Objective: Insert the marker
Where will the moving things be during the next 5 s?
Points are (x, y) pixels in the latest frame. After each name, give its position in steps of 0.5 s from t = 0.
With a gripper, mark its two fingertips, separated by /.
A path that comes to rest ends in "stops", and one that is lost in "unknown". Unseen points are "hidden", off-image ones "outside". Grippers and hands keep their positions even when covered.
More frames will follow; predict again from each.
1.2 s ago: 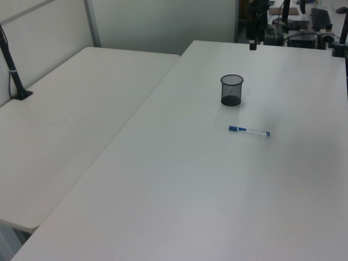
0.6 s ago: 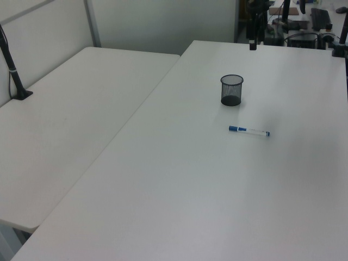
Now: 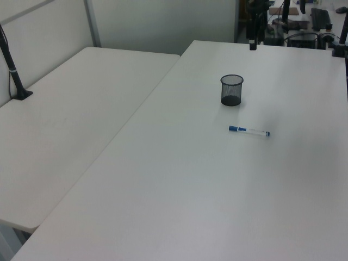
gripper: (261, 42)/(253, 50) (261, 43)/(254, 51) (259, 51)/(252, 59) (241, 79)/(235, 89) (226, 101)/(220, 112) (222, 110)/(217, 120) (222, 119)/(217, 128) (225, 125)/(221, 133) (234, 123)/(233, 132) (243, 121)/(243, 131) (245, 127)/(245, 134)

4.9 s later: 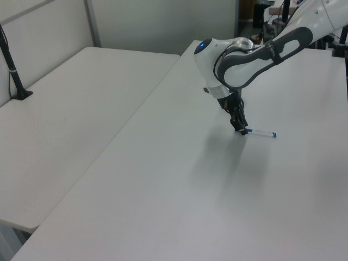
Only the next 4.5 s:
blue and white marker: (256, 132) (254, 132) (254, 129) (247, 103) (244, 73) (236, 55) (228, 59) (224, 72) (228, 83) (229, 86)
gripper: (246, 127)/(245, 134) (244, 130)/(243, 134) (243, 130)/(243, 133) (237, 101)/(236, 104) (238, 65)/(237, 67) (229, 48)/(227, 50) (223, 52)/(221, 53) (216, 64)/(214, 66) (221, 63)/(214, 70) (233, 61)/(223, 70)

